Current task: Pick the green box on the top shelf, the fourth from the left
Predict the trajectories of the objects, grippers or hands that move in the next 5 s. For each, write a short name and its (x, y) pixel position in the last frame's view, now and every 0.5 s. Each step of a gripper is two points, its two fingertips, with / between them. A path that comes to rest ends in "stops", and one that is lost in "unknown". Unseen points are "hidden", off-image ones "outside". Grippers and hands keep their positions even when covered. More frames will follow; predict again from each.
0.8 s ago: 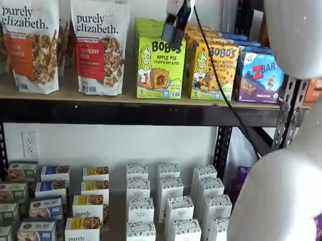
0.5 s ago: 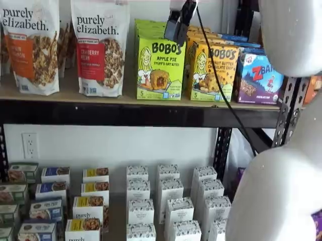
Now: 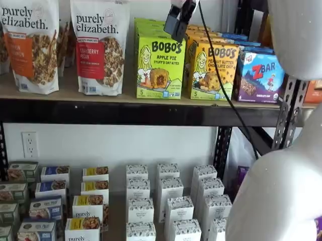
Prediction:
robot gripper: (169, 34)/(177, 41) (166, 29)/(172, 40) (168, 31)/(175, 41) (168, 36)/(175, 47) (168, 39)/(176, 51) (168, 37)/(176, 49) (169, 39)/(175, 55) (170, 41)/(175, 60) (170, 41)/(173, 61) stops

